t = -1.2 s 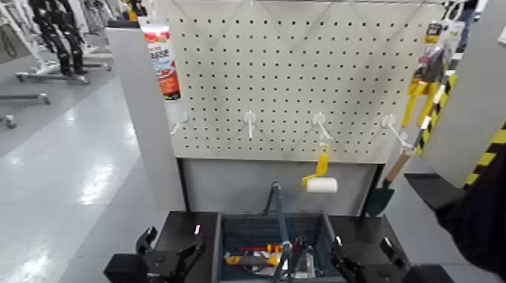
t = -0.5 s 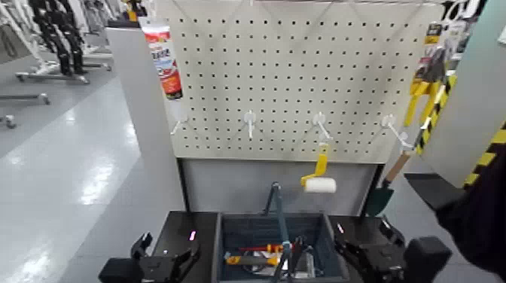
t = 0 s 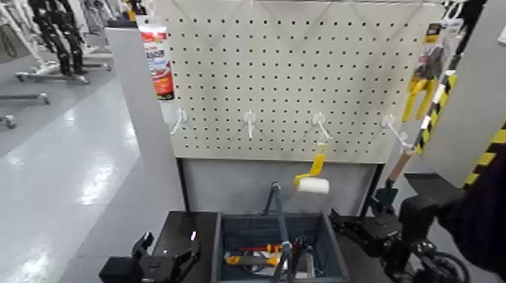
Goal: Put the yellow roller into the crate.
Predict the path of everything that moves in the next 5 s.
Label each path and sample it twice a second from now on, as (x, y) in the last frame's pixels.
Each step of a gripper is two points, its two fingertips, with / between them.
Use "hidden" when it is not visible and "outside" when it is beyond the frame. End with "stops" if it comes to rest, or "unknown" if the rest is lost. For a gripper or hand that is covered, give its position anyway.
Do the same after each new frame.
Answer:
yellow paint roller: (314, 173) (319, 173) (318, 172) (316, 172) (314, 172) (315, 173) (318, 175) (319, 177) (321, 185) (323, 201) (319, 216)
robot's right gripper: (333, 215)/(371, 202) (329, 203)/(363, 186) (324, 192)/(353, 172) (320, 185)/(344, 163) (314, 176)/(333, 159) (311, 165)/(316, 161) (313, 163)/(314, 162) (314, 164)/(315, 164) (322, 166)/(323, 166) (333, 179)/(334, 178) (319, 201)/(320, 200)

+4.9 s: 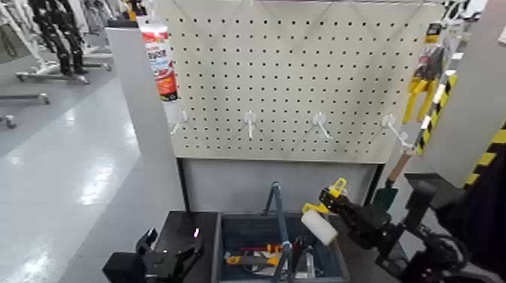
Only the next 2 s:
yellow paint roller: (323, 213) (303, 226) (286, 253) (270, 262) (266, 264)
robot's right gripper: (323, 196)/(323, 196) (301, 210)/(302, 209) (290, 218)/(295, 216) (298, 219)/(318, 209) (313, 217)/(348, 204)

